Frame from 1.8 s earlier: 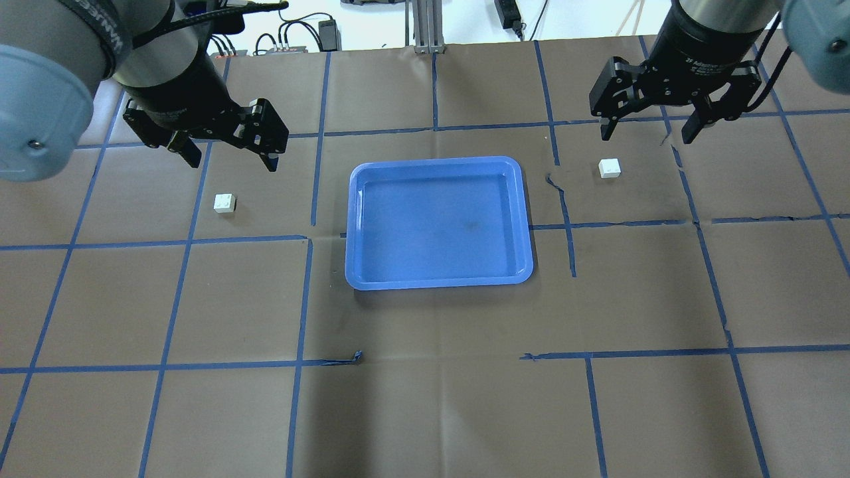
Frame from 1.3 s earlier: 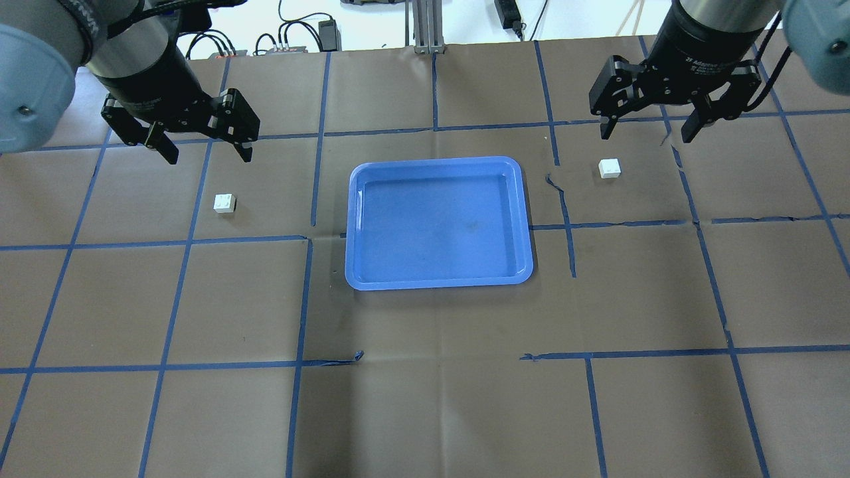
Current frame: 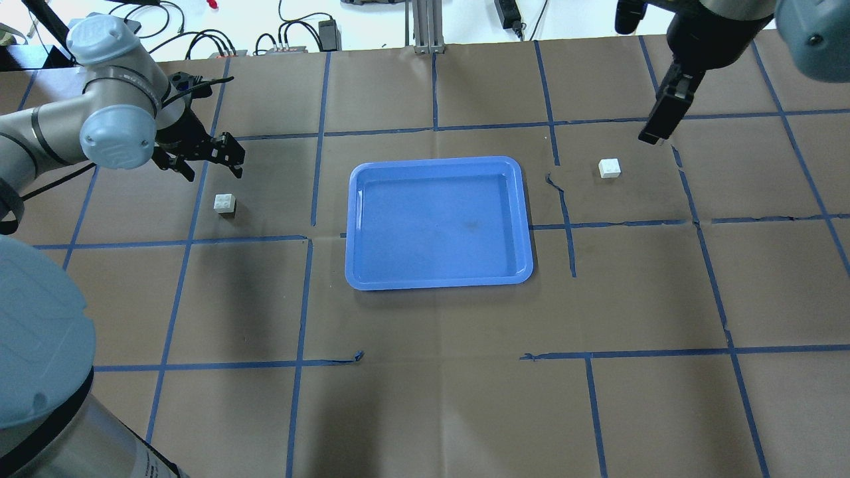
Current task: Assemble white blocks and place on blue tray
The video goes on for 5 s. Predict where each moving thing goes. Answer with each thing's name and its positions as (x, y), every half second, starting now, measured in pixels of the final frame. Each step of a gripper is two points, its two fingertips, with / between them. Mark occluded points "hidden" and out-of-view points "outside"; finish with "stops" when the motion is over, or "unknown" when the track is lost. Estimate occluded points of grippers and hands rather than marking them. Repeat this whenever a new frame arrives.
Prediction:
white block: (224, 203) (224, 203) (224, 203) (232, 185) hidden hidden hidden hidden hidden (417, 238) (417, 238)
white block: (608, 167) (608, 167) (608, 167) (608, 167) (608, 167) (608, 167) (608, 167) (607, 165) (608, 159) (619, 134) (602, 150)
robot's left gripper: (195, 178)/(238, 174) (208, 201)/(247, 199) (216, 206)/(242, 205) (218, 192)/(234, 192) (318, 184)/(334, 190) (393, 210)/(402, 224) (409, 224)/(411, 239) (411, 227)/(414, 243) (413, 223)/(417, 250) (405, 199)/(417, 240) (335, 177)/(369, 212)
robot's right gripper: (649, 139)/(670, 89) (719, 129)/(706, 78) (690, 132)/(672, 88) (643, 159)/(629, 121) (631, 168)/(618, 132) (627, 180)/(615, 146) (621, 186)/(611, 155) (616, 174)/(610, 156) (617, 166)/(613, 152) (626, 145)/(623, 130) (613, 160)/(610, 144)

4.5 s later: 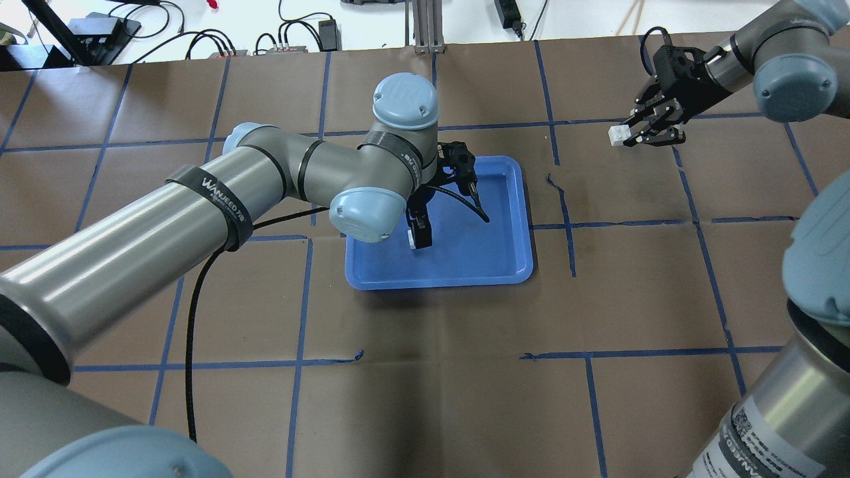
white block: (619, 134) (602, 150) (548, 176) (490, 196) (449, 219) (440, 230) (436, 231) stops
robot's left gripper: (405, 199)/(417, 240) (335, 177)/(369, 212) (272, 175)/(330, 190) (255, 165)/(321, 168) (240, 160)/(308, 160) (233, 160)/(301, 160) (227, 166)/(297, 167) (221, 208)/(292, 209) (219, 205)/(291, 205) (219, 189)/(291, 188) (219, 188)/(291, 188)
robot's right gripper: (626, 145)/(623, 130) (613, 160)/(610, 144) (555, 187)/(551, 170) (490, 203)/(490, 187) (454, 228)/(455, 212) (445, 238)/(445, 222) (442, 240)/(443, 224) (442, 241)/(443, 225) (442, 245)/(442, 229) stops

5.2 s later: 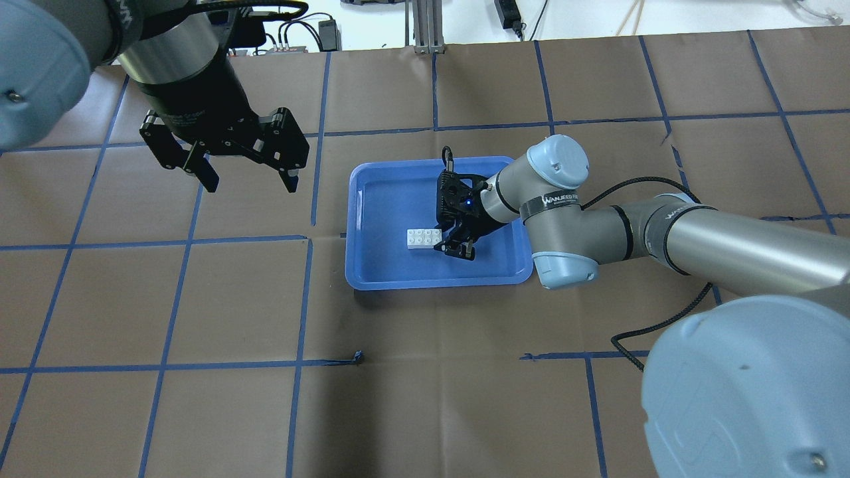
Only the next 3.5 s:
robot's left gripper: (221, 188)/(292, 188) (221, 191)/(293, 190) (221, 181)/(293, 181) (225, 168)/(296, 168) stops
robot's right gripper: (439, 247)/(439, 231) (439, 251)/(440, 227) (439, 250)/(441, 221) (453, 223)/(469, 184) (497, 180)/(535, 152) (564, 159)/(627, 150) (600, 157)/(674, 154) (611, 151)/(686, 149)

